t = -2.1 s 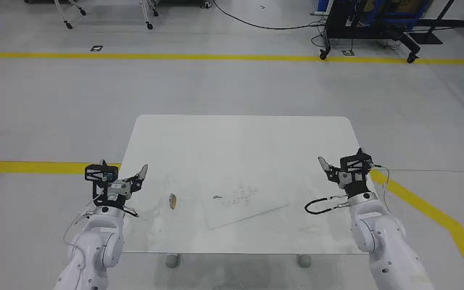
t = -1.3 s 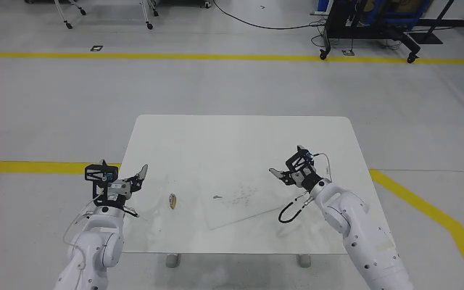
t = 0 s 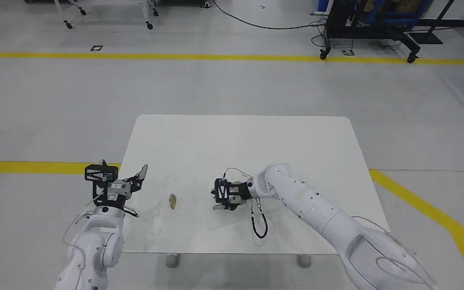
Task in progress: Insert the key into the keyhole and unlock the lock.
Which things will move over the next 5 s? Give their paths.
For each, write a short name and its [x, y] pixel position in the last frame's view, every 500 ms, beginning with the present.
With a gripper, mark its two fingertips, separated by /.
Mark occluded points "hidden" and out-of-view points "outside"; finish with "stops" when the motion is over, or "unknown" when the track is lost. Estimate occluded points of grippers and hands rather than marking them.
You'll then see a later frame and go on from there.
clear plastic sheet: [241, 198] [242, 197] [243, 195] [243, 194] [242, 193] [241, 189] [241, 183] [243, 179] stops
robot's left gripper: [104, 162]/[151, 167] [104, 162]/[151, 167] [104, 162]/[151, 167] [118, 161]/[162, 169] [173, 150]/[206, 167] [186, 155]/[215, 175] [193, 162]/[220, 184] [186, 152]/[215, 172] [168, 144]/[202, 164] [187, 147]/[214, 168] [192, 148]/[207, 168]
robot's right gripper: [215, 212]/[213, 193] [213, 197]/[213, 197] [211, 189]/[211, 189] [211, 189]/[211, 189] [211, 189]/[211, 189] [213, 187]/[213, 186] [218, 179]/[218, 179] [226, 169]/[226, 169] [228, 168]/[228, 168] [245, 143]/[245, 143] [245, 141]/[245, 141]

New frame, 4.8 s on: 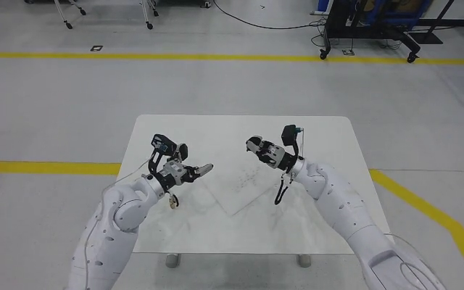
small silver key: [248, 149] [240, 149] [233, 154] [230, 153] stops
robot's left gripper: [186, 147]/[213, 168] [206, 153]/[202, 166] [224, 160]/[227, 163] [229, 158]/[232, 160] [229, 156]/[232, 157] [227, 154]/[227, 154] [219, 151]/[220, 152] [224, 155]/[227, 155] [222, 153]/[222, 153] [219, 152]/[219, 152] [215, 150]/[215, 150]
robot's right gripper: [246, 142]/[246, 142] [239, 142]/[239, 142] [231, 146]/[231, 146] [229, 145]/[229, 145] [227, 147]/[227, 146] [227, 146]/[227, 146] [228, 147]/[228, 147] [227, 148]/[227, 148] [226, 149]/[226, 149] [227, 155]/[229, 148] [231, 154]/[233, 146]

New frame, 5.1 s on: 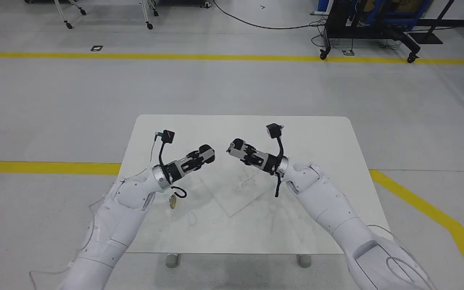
small silver key: [228, 150] [228, 152] [227, 155] [226, 156] [223, 157] [221, 163] [223, 172] [224, 173] [224, 173] [224, 172] [231, 166]
robot's left gripper: [214, 150]/[214, 150] [215, 152]/[220, 155] [217, 155]/[224, 161] [225, 156]/[225, 156] [221, 154]/[221, 154] [216, 166]/[216, 166] [220, 173]/[220, 173] [221, 172]/[221, 172] [220, 170]/[220, 170] [220, 170]/[220, 170] [199, 159]/[202, 163]
robot's right gripper: [231, 152]/[232, 145] [229, 148]/[229, 148] [227, 151]/[227, 151] [226, 154]/[226, 153] [227, 156]/[227, 151] [231, 157]/[232, 154] [228, 167]/[227, 169] [225, 173]/[225, 174] [226, 174]/[225, 175] [224, 175]/[224, 175] [240, 155]/[240, 155]

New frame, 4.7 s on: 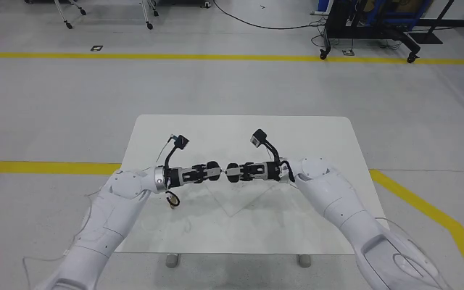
small silver key: [225, 172] [235, 163] [246, 154] [252, 149] [252, 149] [252, 149] [252, 149] [252, 149] [250, 148] [248, 148] [246, 147]
brass padlock: [173, 202] hidden hidden hidden [175, 201] [176, 200] [176, 200] [177, 201] [187, 190] [200, 176] [212, 162]
robot's left gripper: [221, 169]/[221, 170] [179, 161]/[189, 173] [159, 196]/[188, 214] [172, 201]/[181, 205] [175, 202]/[175, 203] [170, 199]/[183, 204] [173, 196]/[184, 201] [177, 197]/[186, 201] [180, 200]/[181, 200] [188, 184]/[188, 184] [209, 156]/[209, 156]
robot's right gripper: [225, 173]/[225, 173] [253, 150]/[252, 150] [254, 151]/[254, 151] [254, 151]/[254, 151] [254, 151]/[254, 151] [254, 151]/[254, 151] [254, 151]/[254, 151] [254, 151]/[254, 151] [254, 151]/[254, 151] [254, 151]/[254, 151] [250, 151]/[250, 152]

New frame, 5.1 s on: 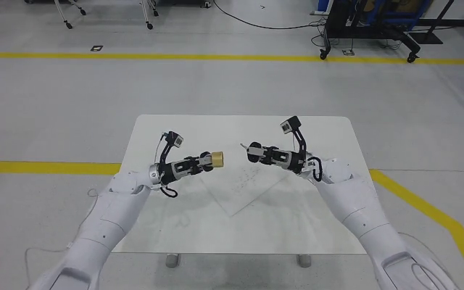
small silver key: [245, 147] [237, 152] [229, 157] [228, 158] [228, 158] [228, 158] [229, 157] [231, 156] [228, 157] [224, 159] [224, 159]
brass padlock: [215, 160] [216, 164] [217, 169] [218, 170] [218, 170] [217, 167] [217, 161] [217, 155] [217, 150] stops
robot's left gripper: [214, 158]/[214, 158] [229, 169]/[229, 169] [224, 162]/[224, 162] [223, 163]/[223, 163] [223, 163]/[223, 163] [224, 163]/[224, 163] [227, 154]/[227, 154] [222, 150]/[222, 150] [218, 143]/[218, 143] stops
robot's right gripper: [247, 150]/[247, 150] [231, 156]/[231, 156] [230, 161]/[230, 161] [230, 161]/[230, 161] [230, 161]/[230, 161] [230, 161]/[230, 161] [231, 156]/[231, 156] [232, 158]/[232, 159] [227, 161]/[227, 161] stops

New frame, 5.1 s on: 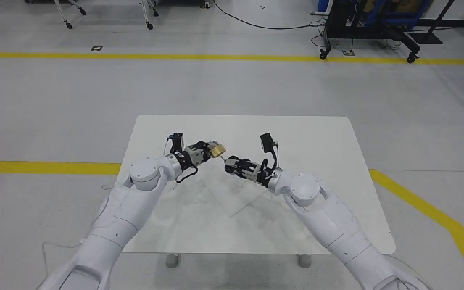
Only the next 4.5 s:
robot's left gripper: [219, 143]/[219, 142] [220, 143]/[220, 143] [223, 145]/[223, 145] [221, 141]/[221, 141] [218, 134]/[218, 134] [226, 138]/[226, 138] stops
robot's right gripper: [225, 161]/[225, 161] [226, 158]/[226, 158] [227, 156]/[227, 156] [226, 148]/[231, 161] [235, 149]/[227, 176] [225, 158]/[223, 165] [227, 156]/[225, 162] [227, 157]/[227, 157] [227, 155]/[227, 155] [231, 153]/[231, 153]

